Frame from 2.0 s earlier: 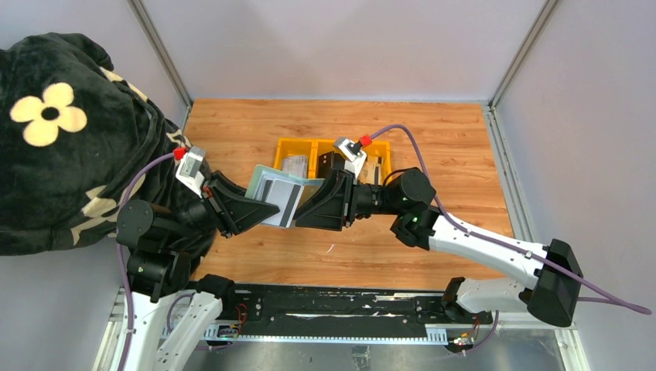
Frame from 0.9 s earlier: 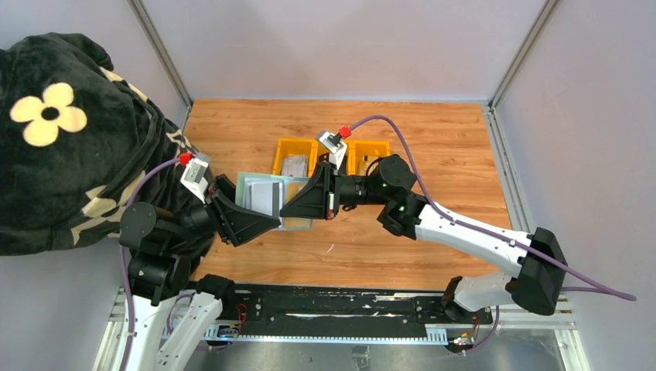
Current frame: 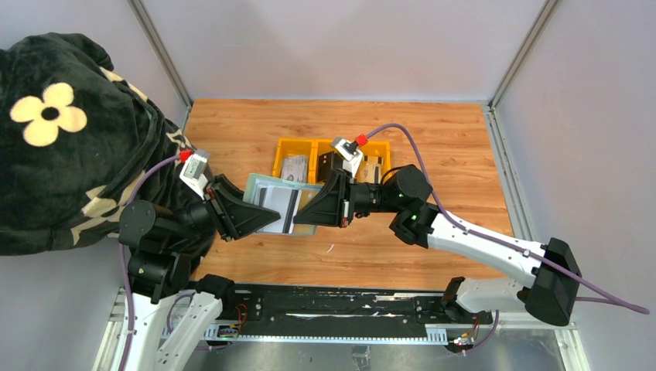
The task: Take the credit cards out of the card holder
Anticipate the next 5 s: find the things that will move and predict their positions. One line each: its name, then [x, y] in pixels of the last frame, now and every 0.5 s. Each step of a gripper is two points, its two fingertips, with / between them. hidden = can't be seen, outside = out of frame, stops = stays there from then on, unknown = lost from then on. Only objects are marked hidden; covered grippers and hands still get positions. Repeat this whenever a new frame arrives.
mint green card holder: [280, 205] [281, 203] [279, 202] [276, 202] [273, 199] [273, 202] [271, 203] [269, 205] [258, 183] [253, 164] [257, 167]
white card with black stripe: [283, 210] [285, 209] [287, 207] [327, 190] [338, 154] [295, 164] [295, 170] [294, 169] hidden hidden hidden
gold card: [306, 211] [308, 209] [304, 208] [299, 206] [291, 201] [292, 205] [291, 205] [289, 207] [280, 183] [278, 164] [279, 164]
robot's left gripper: [279, 209]/[279, 214] [278, 208]/[278, 212] [278, 207]/[278, 210] [275, 205]/[276, 209] [266, 201]/[269, 206] [267, 205]/[269, 209] [265, 205]/[267, 210] [262, 206]/[264, 212] [249, 182]/[252, 187] [248, 169]/[250, 173] [249, 171]/[253, 176]
robot's right gripper: [293, 218]/[293, 218] [296, 219]/[294, 217] [288, 211]/[288, 211] [330, 196]/[330, 196] [341, 159]/[341, 159] [297, 165]/[297, 165] [283, 166]/[286, 167] [281, 154]/[293, 155] [312, 185]/[322, 176] [291, 193]/[292, 173] [281, 170]/[281, 170]

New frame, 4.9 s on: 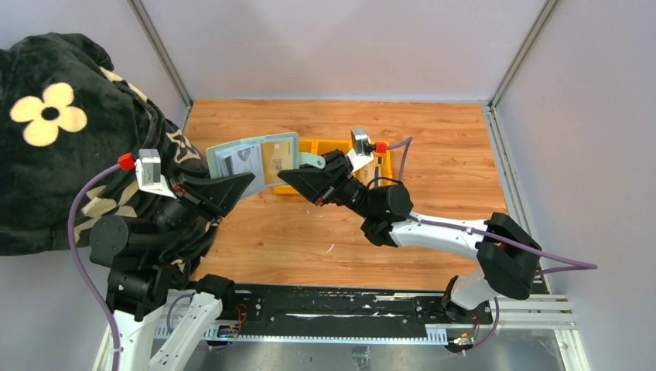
mint green card holder: [253, 165] [280, 182] [284, 223] [279, 232] [279, 208] [279, 202] [289, 202] [300, 208] [301, 215] [300, 217] [293, 202]
gold card: [277, 162] [296, 175] [295, 213] [288, 223] [282, 197] [281, 188] [283, 191] [287, 200] [286, 210] [284, 214] [280, 201]
robot's left gripper: [250, 170]/[253, 174] [234, 173]/[261, 200] [273, 188]/[285, 218] [284, 222]/[284, 224] [276, 195]/[276, 196] [272, 188]/[272, 188] [275, 192]/[281, 205] [287, 209]/[287, 219] [287, 211]/[287, 217] [286, 215]/[286, 215] [279, 192]/[279, 193]
robot's right gripper: [280, 170]/[280, 169] [303, 169]/[303, 169] [307, 223]/[307, 223] [298, 225]/[298, 223] [295, 223]/[294, 213] [298, 189]/[295, 185] [293, 190]/[293, 190] [297, 205]/[297, 205] [297, 208]/[297, 208] [295, 210]/[292, 197] [321, 185]/[321, 170]

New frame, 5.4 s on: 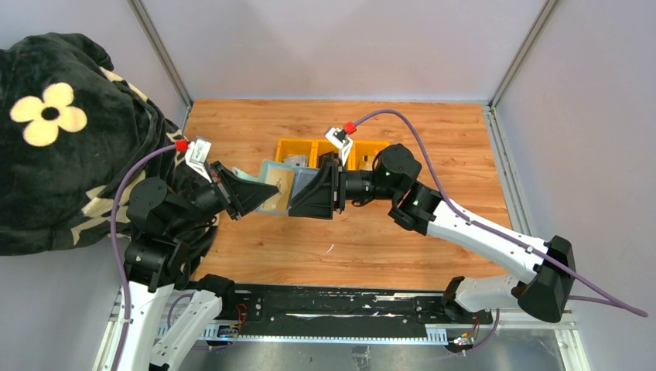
mint green card holder: [287, 190] [285, 188] [283, 189] [283, 188] [282, 188] [279, 185] [267, 174] [269, 187] [271, 195] stops
gold card: [277, 190] [276, 189] [276, 189] [278, 189] [280, 190] [290, 188] [331, 174] [364, 169] [371, 169] stops
robot's left gripper: [277, 187]/[277, 187] [277, 187]/[277, 187] [274, 185]/[275, 188] [275, 187]/[275, 188] [274, 187]/[274, 188] [271, 185]/[272, 186] [260, 172]/[261, 173] [262, 185]/[263, 186] [264, 199]/[264, 200] stops
robot's right gripper: [289, 210]/[289, 203] [284, 203]/[283, 198] [282, 196]/[281, 196] [286, 198]/[285, 197] [286, 196]/[286, 196] [292, 199]/[292, 199] [338, 178]/[338, 178] [377, 170]/[377, 170] [379, 170]/[379, 170] [372, 175]/[372, 175] [365, 157]/[381, 157]

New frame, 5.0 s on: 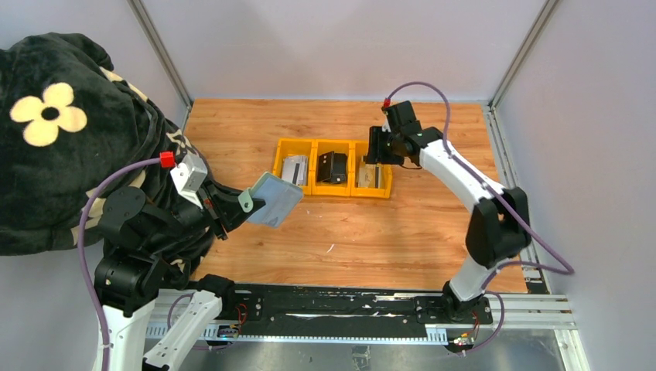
mint green card holder: [273, 200] [278, 203] [284, 205] [285, 207] [284, 209] [284, 215] [287, 224] [289, 226] [289, 223] [286, 219] [285, 217]
robot's left gripper: [265, 199]/[265, 200] [270, 201]/[271, 202] [270, 203]/[270, 204] [270, 203]/[270, 204] [270, 203]/[270, 205] [272, 209]/[271, 210] [273, 212]/[273, 215] [271, 192]/[272, 222] [278, 221]/[277, 231] [277, 220]/[277, 221] [280, 212]/[279, 220]
robot's right gripper: [367, 161]/[381, 161] [333, 191]/[338, 171] [322, 225]/[319, 200] [317, 214]/[316, 208] [311, 232]/[306, 202] [292, 225]/[287, 191] [288, 216]/[288, 216] [294, 226]/[294, 226] [280, 214]/[280, 214] [292, 239]/[289, 219] [299, 233]/[298, 230]

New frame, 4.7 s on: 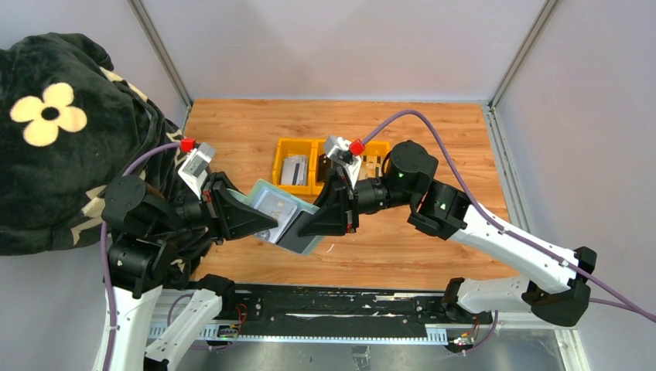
mint green card holder: [284, 217] [286, 216] [285, 201] [283, 191] [279, 187] [275, 182] [275, 182] [275, 183] [278, 185] [279, 184] [274, 181]
robot's left gripper: [277, 218]/[277, 219] [279, 216]/[279, 217] [280, 204]/[280, 205] [277, 194]/[278, 195] [278, 190]/[278, 191] [276, 186]/[277, 186] [276, 182]/[279, 188] [277, 184]/[280, 190] [279, 187]/[279, 188] stops
robot's right gripper: [297, 232]/[297, 229] [299, 230]/[299, 227] [326, 190]/[328, 173] [301, 201]/[300, 189] [290, 201]/[289, 192] [281, 193]/[279, 189] [280, 188]/[278, 187] [276, 186]/[276, 186] [288, 197]/[288, 197] [288, 197]/[285, 194] [284, 196]/[280, 193]

